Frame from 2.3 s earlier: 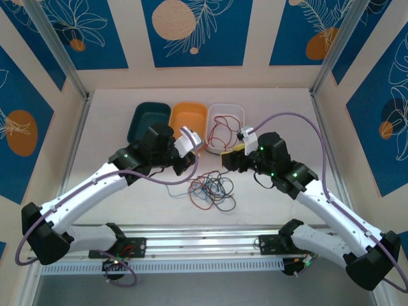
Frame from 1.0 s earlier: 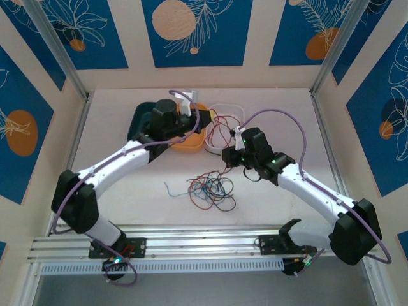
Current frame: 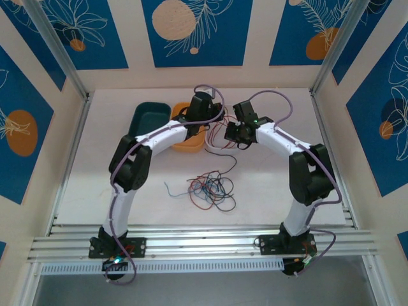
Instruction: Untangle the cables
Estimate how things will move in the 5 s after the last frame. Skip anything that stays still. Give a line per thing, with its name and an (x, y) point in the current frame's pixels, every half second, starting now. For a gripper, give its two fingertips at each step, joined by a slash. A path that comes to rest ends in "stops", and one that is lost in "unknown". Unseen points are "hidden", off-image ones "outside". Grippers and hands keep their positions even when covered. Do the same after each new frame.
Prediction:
robot's left gripper: (222, 109)/(222, 109) (222, 113)/(222, 113) (221, 116)/(222, 116) (216, 116)/(229, 115) (207, 107)/(227, 107) (188, 112)/(209, 113) (167, 134)/(189, 136) (156, 143)/(179, 144) (151, 150)/(174, 151) (152, 152)/(174, 153) (152, 153)/(174, 154)
robot's right gripper: (231, 136)/(232, 136) (229, 136)/(234, 138) (231, 129)/(242, 132) (238, 128)/(252, 131) (242, 131)/(252, 134) (248, 130)/(255, 134) (245, 123)/(251, 126) (247, 124)/(249, 125) (244, 124)/(244, 124) (225, 133)/(226, 133) (224, 141)/(224, 141)

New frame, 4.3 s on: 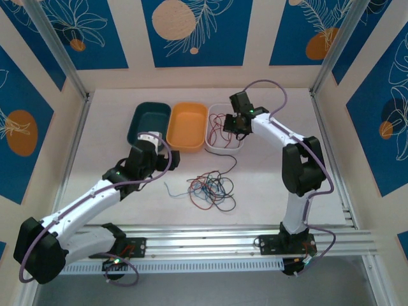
red cable: (203, 188) (203, 188) (203, 188) (203, 188) (203, 188) (203, 188) (203, 188) (203, 190) (203, 191) (203, 183) (210, 164)
robot's left gripper: (152, 151)/(174, 152) (152, 153)/(174, 154) (152, 153)/(174, 154) (151, 154)/(174, 154) (147, 158)/(170, 155) (150, 160)/(171, 155) stops
robot's right gripper: (232, 127)/(232, 128) (223, 139)/(223, 139) (223, 142)/(227, 142) (222, 129)/(231, 129) (223, 169)/(231, 168) (210, 187)/(216, 184) (207, 190)/(213, 187) (210, 190)/(216, 188) (212, 190)/(213, 190) (210, 180)/(210, 180) (218, 157)/(218, 157)

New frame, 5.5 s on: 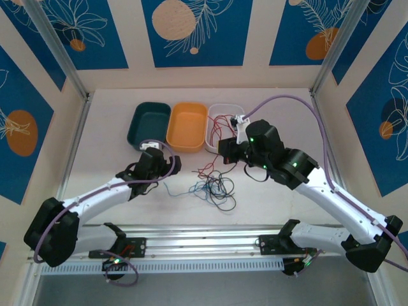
red cable: (209, 156) (203, 142) (200, 133) (213, 117) (223, 116) (225, 124) (224, 128) stops
robot's right gripper: (219, 143)/(219, 143) (212, 128)/(213, 128) (211, 114)/(211, 114) (223, 91)/(223, 91) (232, 86)/(232, 86) (240, 98)/(240, 98) (239, 111)/(239, 111) (236, 121)/(236, 121) (231, 128)/(235, 127) (226, 118)/(235, 117) (209, 118)/(220, 116)

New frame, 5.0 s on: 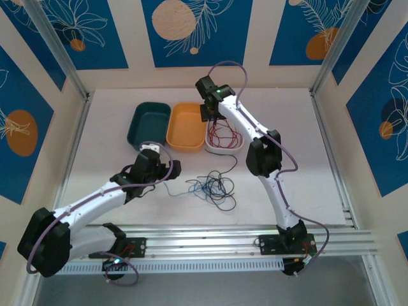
black cable: (217, 190) (217, 190) (217, 190) (217, 190) (217, 190) (217, 190) (217, 190) (217, 190) (217, 190) (216, 185) (211, 178)
black cable: (221, 176) (221, 176) (221, 176) (221, 176) (221, 176) (221, 176) (221, 176) (221, 176) (221, 177) (216, 169) (214, 159)
robot's left gripper: (155, 165)/(176, 164) (155, 165)/(176, 164) (155, 166)/(176, 165) (155, 166)/(176, 165) (154, 165)/(175, 163) (156, 164)/(177, 163) (167, 174)/(188, 174) (167, 175)/(187, 174) (167, 175)/(187, 174) (168, 171)/(187, 171) (178, 159)/(195, 164)
robot's right gripper: (209, 117)/(220, 116) (219, 124)/(219, 124) (229, 132)/(229, 132) (223, 132)/(223, 132) (217, 123)/(225, 123) (222, 131)/(233, 130) (222, 171)/(234, 169) (217, 185)/(225, 183) (221, 175)/(221, 175) (221, 159)/(222, 159) (220, 144)/(220, 144)

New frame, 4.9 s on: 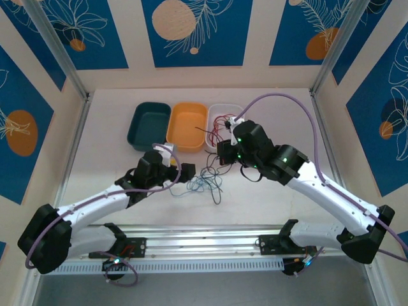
black cable: (212, 179) (210, 174) (210, 174) (209, 174) (209, 174) (211, 175) (211, 177) (210, 174) (209, 166) (204, 161) (201, 166)
black cable: (214, 160) (214, 155) (212, 156) (211, 156) (211, 157) (215, 160) (218, 157) (218, 156) (227, 151) (224, 162) (214, 173)
robot's left gripper: (175, 161)/(193, 165) (190, 156)/(200, 162) (202, 158)/(207, 162) (203, 153)/(207, 156) (207, 155)/(211, 158) (215, 159)/(218, 163) (213, 165)/(216, 170) (217, 159)/(218, 160) (202, 149)/(202, 149) (181, 148)/(181, 148) (186, 153)/(186, 153)
robot's right gripper: (220, 146)/(220, 146) (221, 142)/(221, 142) (217, 142)/(217, 142) (215, 143)/(215, 143) (214, 145)/(214, 145) (219, 145)/(219, 145) (223, 142)/(224, 142) (223, 142)/(223, 142) (254, 142)/(254, 142) (265, 148)/(266, 148) (236, 154)/(244, 156)

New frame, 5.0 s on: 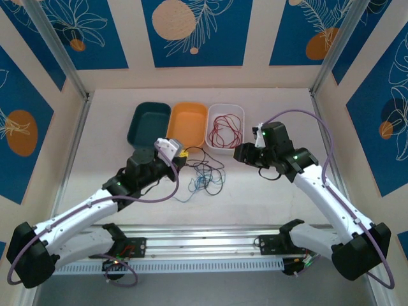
black cable: (201, 166) (200, 167) (200, 168) (197, 167) (187, 156) (154, 134) (154, 129) (170, 127) (182, 127) (189, 130) (190, 133)
black cable: (214, 173) (214, 174) (213, 174) (213, 174) (216, 175) (223, 180) (226, 181) stops
robot's left gripper: (186, 153)/(186, 153) (187, 153)/(187, 153) (187, 155)/(187, 155) (182, 153)/(182, 153) (160, 140)/(160, 140) (134, 126)/(134, 126) (129, 119)/(129, 119) (150, 115)/(150, 115) (167, 114)/(167, 114) (174, 117)/(174, 117) (177, 119)/(177, 119)
robot's right gripper: (236, 154)/(244, 156) (231, 163)/(239, 167) (225, 164)/(233, 169) (225, 164)/(227, 165) (240, 170)/(241, 170) (261, 176)/(261, 176) (269, 175)/(269, 175) (263, 171)/(268, 175) (239, 155)/(247, 160) (205, 152)/(218, 144) (202, 145)/(206, 141)

